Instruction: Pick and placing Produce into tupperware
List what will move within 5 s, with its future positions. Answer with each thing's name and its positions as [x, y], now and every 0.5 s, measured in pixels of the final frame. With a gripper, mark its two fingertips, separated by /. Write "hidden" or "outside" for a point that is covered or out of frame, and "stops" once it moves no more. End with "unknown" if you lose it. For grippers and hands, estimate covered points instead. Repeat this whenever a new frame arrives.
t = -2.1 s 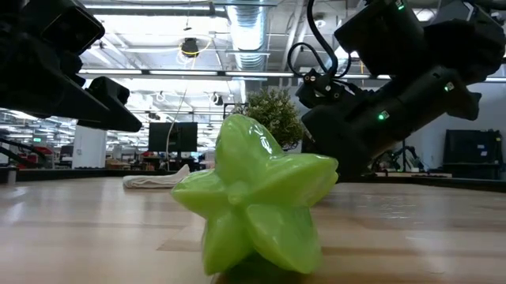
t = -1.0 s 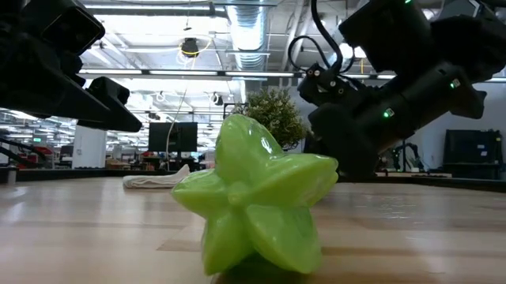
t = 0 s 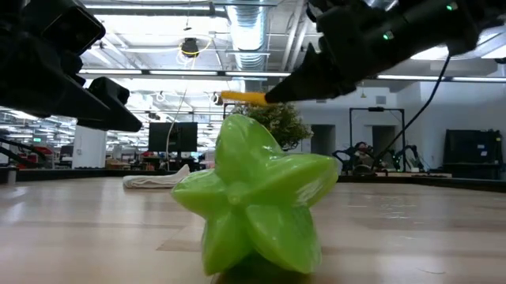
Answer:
thin orange vegetable: [249, 98] [255, 123] [255, 125] hidden hidden hidden hidden hidden hidden hidden hidden
robot's left gripper: [141, 127]/[110, 118] [138, 120]/[105, 108] [138, 120]/[105, 108] [139, 119]/[106, 108] [138, 118]/[103, 106] [137, 116]/[102, 102] [117, 77]/[49, 45] [169, 69]/[75, 29] [162, 117]/[74, 96] [169, 117]/[93, 99] [186, 122]/[125, 110]
robot's right gripper: [268, 101]/[268, 101] [271, 120]/[271, 120] [272, 125]/[272, 125] [269, 124]/[273, 124] [274, 105]/[277, 106] [319, 58]/[315, 64] [419, 52]/[402, 65] outside outside outside outside

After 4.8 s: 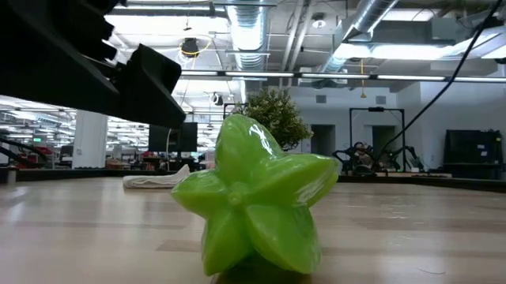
dark green vegetable: hidden hidden hidden hidden hidden hidden [489, 161] [449, 144] [383, 116] [318, 88] [295, 99]
robot's left gripper: [182, 120]/[117, 106] [196, 123]/[141, 114] [197, 128]/[146, 123] [197, 130]/[145, 125] [196, 132]/[144, 127] [196, 131]/[145, 126] [197, 131]/[146, 126] [193, 138]/[142, 135] [191, 140]/[138, 136] [188, 145]/[135, 143] [185, 150]/[131, 151]
robot's right gripper: outside outside outside outside outside outside outside [470, 110]/[430, 126] [369, 67]/[361, 71] [307, 89]/[313, 84] [275, 109]/[284, 105]

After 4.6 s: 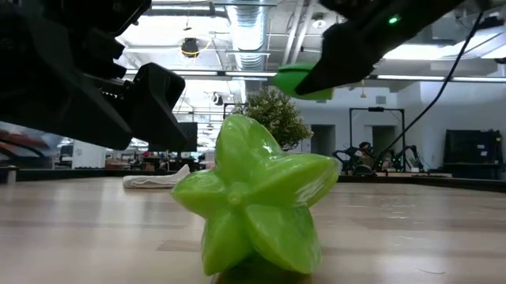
dark green vegetable: [304, 82] [293, 103] [281, 123] [274, 136] hidden hidden hidden hidden hidden hidden hidden
robot's left gripper: [187, 146]/[134, 145] [183, 153]/[128, 153] [177, 162]/[122, 166] [177, 164]/[121, 167] [176, 164]/[121, 168] [175, 166]/[120, 170] [174, 167]/[119, 170] [177, 50]/[72, 8] [241, 24]/outside [257, 71]/[141, 90] [290, 130]/[182, 174]
robot's right gripper: [300, 91]/[307, 86] [271, 119]/[280, 114] [269, 147]/[278, 140] [265, 146]/[276, 141] [262, 147]/[273, 144] [256, 139]/[271, 137] [263, 79]/[274, 86] outside/[310, 24] outside outside outside

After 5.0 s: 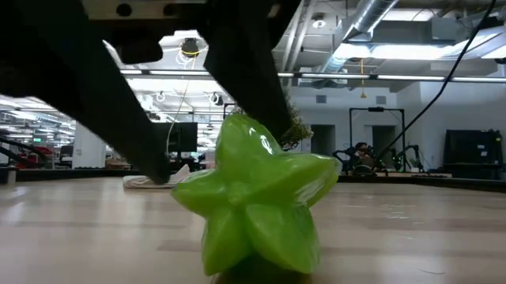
green starfruit: [255, 196] [261, 191] [267, 187] [273, 183] [258, 179] [262, 180] [251, 180] [219, 181] [223, 181] [228, 180] [231, 180]
robot's left gripper: [290, 130]/[182, 174] [315, 141]/[193, 191] [285, 181]/[221, 214] [275, 184]/[235, 212] [277, 169]/[235, 205] [280, 167]/[239, 202] [257, 178]/[225, 206] [238, 153]/[193, 176] [236, 156]/[191, 178] [245, 157]/[192, 181] [261, 166]/[208, 194]

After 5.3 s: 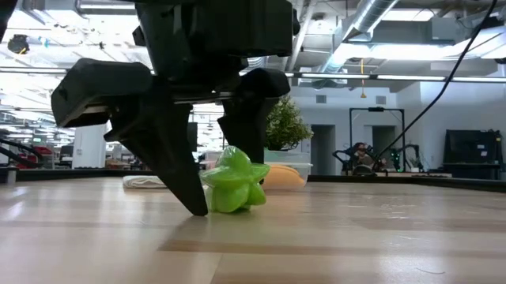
green starfruit: [233, 180] [234, 180] [235, 180] [237, 180] [242, 179] [244, 178] stops
robot's left gripper: [259, 188]/[206, 219] [255, 190]/[211, 216] [254, 191]/[213, 215] [252, 186]/[213, 210] [256, 134]/[222, 148] [273, 140]/[238, 154] [276, 181]/[234, 209] [270, 185]/[235, 209] [267, 188]/[239, 207] stops

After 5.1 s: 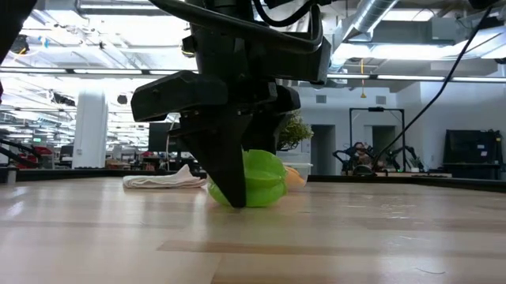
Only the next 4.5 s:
green starfruit: [247, 178] [247, 178] [247, 178] [244, 178] [244, 169] [248, 127] [256, 106] [259, 115] [256, 126] [255, 136]
robot's left gripper: [267, 188]/[239, 207] [266, 188]/[239, 206] [266, 188]/[239, 206] [263, 188]/[239, 204] [259, 186]/[235, 203] [263, 140]/[243, 154] [267, 104]/[254, 117] [264, 120]/[255, 130] [254, 137]/[249, 141] [252, 141]/[247, 141]

